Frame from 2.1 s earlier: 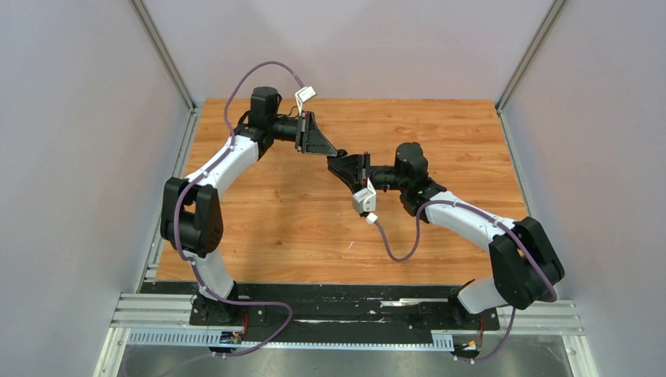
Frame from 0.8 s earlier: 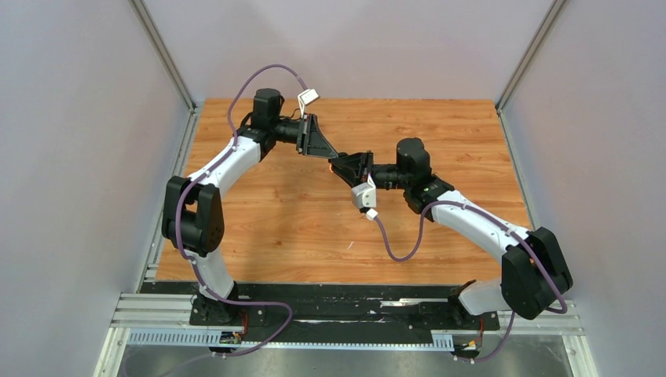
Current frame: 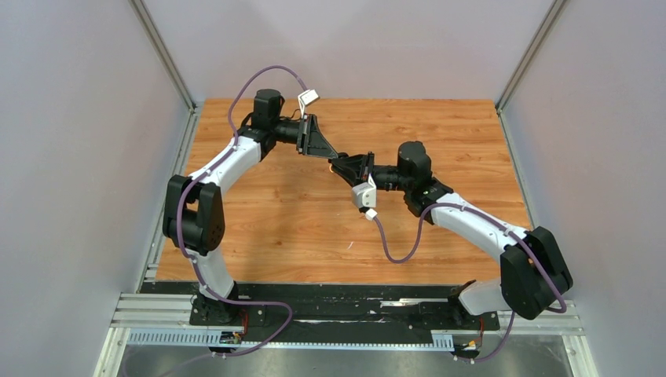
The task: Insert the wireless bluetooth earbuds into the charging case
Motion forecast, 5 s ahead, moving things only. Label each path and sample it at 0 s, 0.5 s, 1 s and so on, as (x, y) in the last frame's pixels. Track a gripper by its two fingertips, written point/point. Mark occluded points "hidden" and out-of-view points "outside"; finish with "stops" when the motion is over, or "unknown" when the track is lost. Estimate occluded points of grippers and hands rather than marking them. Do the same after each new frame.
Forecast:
robot's right gripper: (333, 167)/(333, 163) (332, 165)/(332, 161) (330, 165)/(330, 161) (331, 166)/(331, 162) (333, 173)/(332, 161) (332, 173)/(331, 164) (333, 175)/(332, 161) (337, 175)/(336, 152) (385, 145)/(396, 123) (427, 206)/(433, 196) (443, 200)/(445, 190)

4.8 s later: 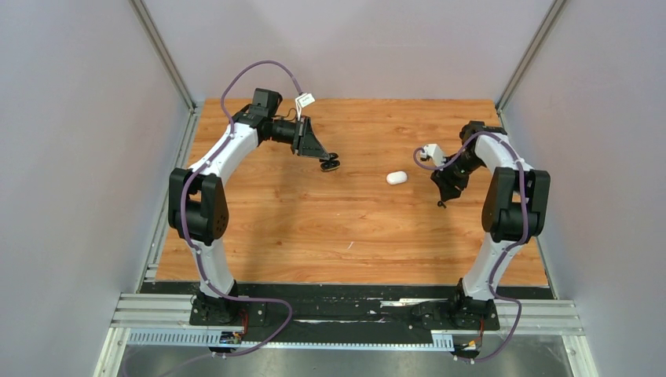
robot's left gripper: (329, 156)/(329, 157) (328, 157)/(329, 158) (327, 157)/(328, 158) (327, 157)/(328, 158) (327, 157)/(328, 158) (327, 157)/(328, 158) (327, 157)/(328, 158) (327, 156)/(328, 157) (336, 152)/(338, 153) stops
robot's right gripper: (442, 200)/(445, 191) (440, 198)/(440, 189) (439, 203)/(437, 194) (440, 206)/(438, 199) (438, 207)/(437, 203) (438, 207)/(437, 201) (438, 207)/(438, 201) (432, 192)/(432, 190) (373, 147)/(373, 144) (344, 154)/(344, 152) (343, 152)/(343, 150)

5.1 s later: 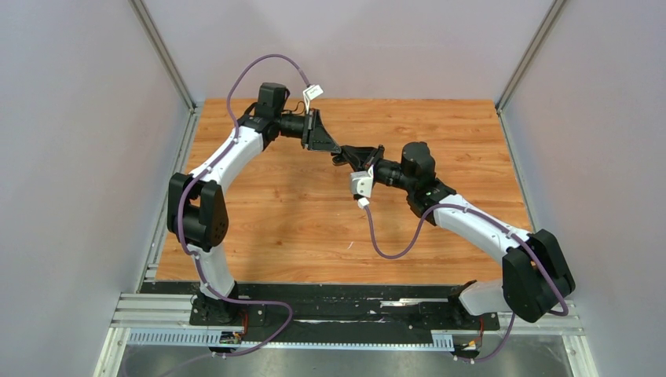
robot's right gripper: (344, 152)/(344, 151) (345, 153)/(345, 151) (345, 152)/(345, 150) (345, 154)/(345, 152) (345, 160)/(344, 152) (342, 160)/(342, 139) (347, 166)/(352, 134) (352, 170)/(356, 149) (346, 165)/(350, 151) (342, 162)/(347, 150) (349, 162)/(355, 148)

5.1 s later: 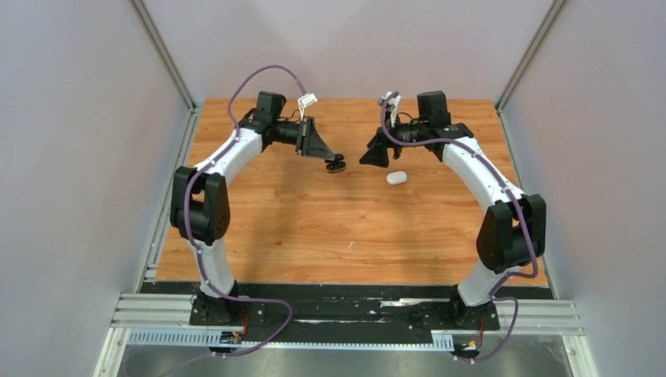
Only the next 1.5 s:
black charging case: (335, 165) (331, 200) (325, 209) (323, 209)
robot's left gripper: (334, 157)/(334, 158) (332, 192)/(332, 191) (325, 203)/(326, 204) (316, 173)/(325, 180)
robot's right gripper: (360, 161)/(367, 147) (367, 171)/(374, 158) (367, 171)/(375, 157) (368, 172)/(381, 155)

